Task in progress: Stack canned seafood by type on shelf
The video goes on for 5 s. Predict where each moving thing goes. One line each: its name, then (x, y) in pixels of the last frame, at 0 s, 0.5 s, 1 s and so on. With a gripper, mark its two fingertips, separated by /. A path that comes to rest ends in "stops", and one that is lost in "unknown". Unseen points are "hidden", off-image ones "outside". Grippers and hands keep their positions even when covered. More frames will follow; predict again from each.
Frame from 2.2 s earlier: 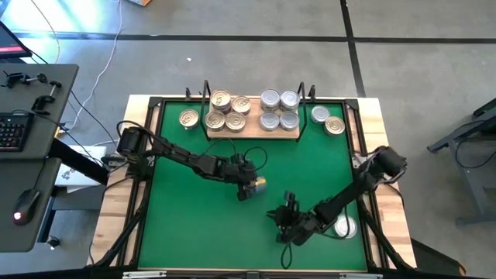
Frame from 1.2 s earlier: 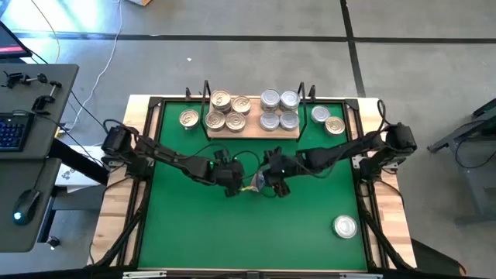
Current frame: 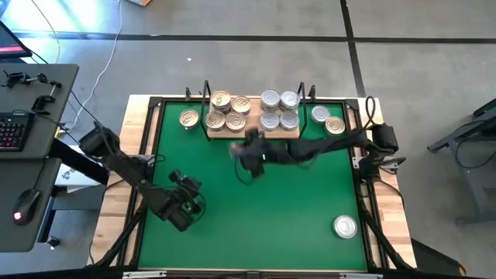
gold-lidded can: (238, 150) (239, 131) (240, 111) (241, 103) stops
gold-lidded can: (189, 119) (189, 119) (189, 119) (189, 119) (189, 119) (189, 119) (189, 119) (189, 119) (191, 120) (192, 140) (200, 166)
robot's left gripper: (201, 182)/(201, 182) (207, 189)/(207, 189) (207, 188)/(207, 188) (208, 189)/(208, 189) (207, 190)/(207, 190) (193, 163)/(193, 163) (184, 129)/(184, 129) (186, 121)/(186, 121) (189, 123)/(189, 123) (188, 144)/(188, 144) (192, 170)/(192, 170)
robot's right gripper: (239, 156)/(238, 147) (237, 103)/(236, 94) (239, 105)/(238, 96) (242, 109)/(240, 96) (244, 125)/(244, 111) (261, 186)/(260, 177) (266, 198)/(267, 190) stops

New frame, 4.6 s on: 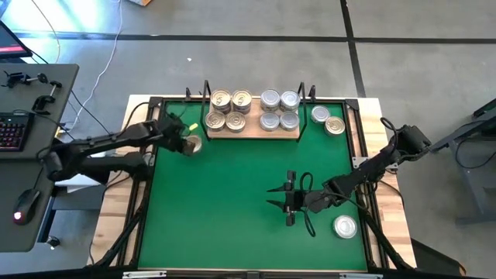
gold-lidded can: (192, 145) (201, 171) (233, 195) (236, 198) (237, 195) (237, 189) (235, 188) (231, 193) (232, 192) (229, 193) (220, 155)
robot's left gripper: (187, 150)/(187, 150) (195, 175)/(195, 175) (227, 198)/(227, 198) (234, 190)/(234, 190) (233, 188)/(233, 188) (233, 186)/(233, 186) (234, 178)/(234, 178) (225, 175)/(225, 175) (220, 190)/(220, 190) (213, 185)/(213, 185) (201, 182)/(201, 182)
robot's right gripper: (266, 200)/(267, 192) (266, 203)/(266, 195) (266, 205)/(266, 197) (264, 210)/(262, 196) (262, 212)/(260, 197) (255, 197)/(254, 184) (247, 208)/(243, 195) (243, 190)/(238, 177) (238, 194)/(231, 182) (236, 199)/(231, 191) (225, 166)/(223, 158)

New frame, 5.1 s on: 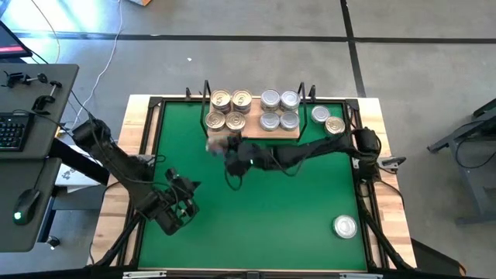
gold-lidded can: (218, 145) (218, 127) (218, 120) (216, 120) stops
silver can: (345, 226) (345, 226) (345, 226) (345, 226) (345, 226) (345, 226) (345, 226) (345, 226) (345, 226) (344, 226) (329, 222)
robot's left gripper: (201, 182)/(201, 182) (201, 182)/(201, 182) (201, 182)/(201, 182) (201, 182)/(201, 182) (202, 183)/(202, 183) (202, 184)/(202, 184) (202, 186)/(202, 186) (204, 184)/(204, 184) (207, 176)/(207, 176) (211, 175)/(211, 175) (218, 173)/(218, 173)
robot's right gripper: (223, 153)/(221, 145) (224, 125)/(222, 118) (220, 128)/(218, 119) (218, 130)/(216, 120) (215, 128)/(213, 117) (212, 128)/(211, 116) (256, 188)/(252, 180) (297, 196)/(297, 192) (323, 174)/(326, 170) (341, 226)/(342, 224) (342, 238)/(342, 238)

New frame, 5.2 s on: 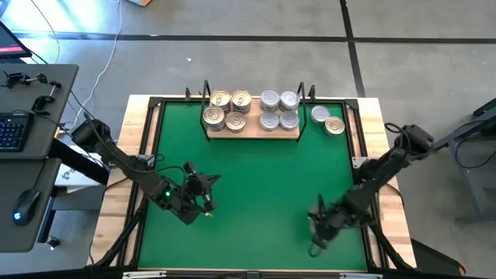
silver can: (319, 219) (289, 195) (288, 195) stops
robot's left gripper: (220, 175)/(220, 175) (231, 183)/(231, 183) (282, 192)/(282, 192) (285, 187)/(285, 187) (283, 188)/(283, 188) (283, 186)/(283, 186) (284, 183)/(284, 183) (283, 183)/(283, 183) (287, 178)/(287, 178) (285, 179)/(285, 179) (288, 184)/(288, 184)
robot's right gripper: (319, 233)/(319, 233) (278, 211)/(278, 211) (308, 216)/(308, 216) (302, 219)/(303, 214) (294, 223)/(293, 211) (294, 211)/(293, 200) (292, 207)/(291, 196) (292, 206)/(291, 194) (292, 213)/(292, 200) stops

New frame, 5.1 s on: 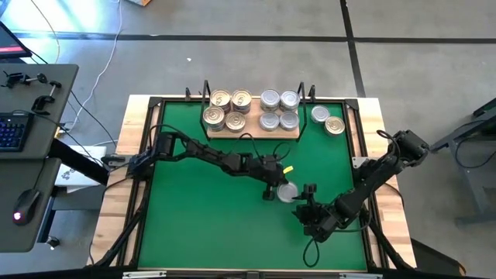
silver can: (288, 191) (289, 191) (289, 190) (289, 190) (289, 188) (286, 190) (282, 178) (281, 145) (286, 122) (288, 121) (290, 119)
robot's left gripper: (288, 183)/(288, 183) (288, 183)/(288, 183) (287, 182)/(287, 182) (286, 181)/(286, 181) (286, 180)/(286, 180) (284, 182)/(284, 182) (248, 178)/(248, 178) (234, 186)/(234, 186) stops
robot's right gripper: (292, 211)/(292, 199) (293, 210)/(292, 197) (297, 204)/(296, 192) (295, 204)/(294, 193) (291, 195)/(291, 185) (288, 195)/(288, 189) (286, 189)/(286, 184) (276, 148)/(275, 143) (285, 126)/(286, 120) (288, 125)/(288, 120) (289, 125)/(290, 117)

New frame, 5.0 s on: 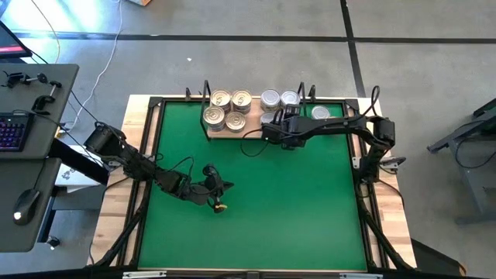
gold-lidded can: (334, 126) (334, 126) (334, 126) (334, 126) hidden (334, 126) (333, 139) (332, 154) (302, 176) (261, 189) (246, 192)
robot's left gripper: (234, 185)/(234, 185) (234, 185)/(234, 185) (234, 185)/(234, 185) (234, 187)/(234, 187) (234, 187)/(234, 187) (234, 187)/(234, 187) (235, 187)/(235, 187) (235, 187)/(235, 187) (235, 189)/(235, 189) (245, 201)/(245, 201) (246, 192)/(246, 192)
robot's right gripper: (289, 125)/(290, 117) (291, 129)/(292, 117) (278, 162)/(278, 148) (327, 155)/(328, 152) (337, 134)/(337, 133) (336, 122)/(336, 122) (334, 131)/(334, 131) (333, 156)/(333, 156) (313, 179)/(313, 179) (250, 193)/(250, 193) (254, 191)/(254, 191)

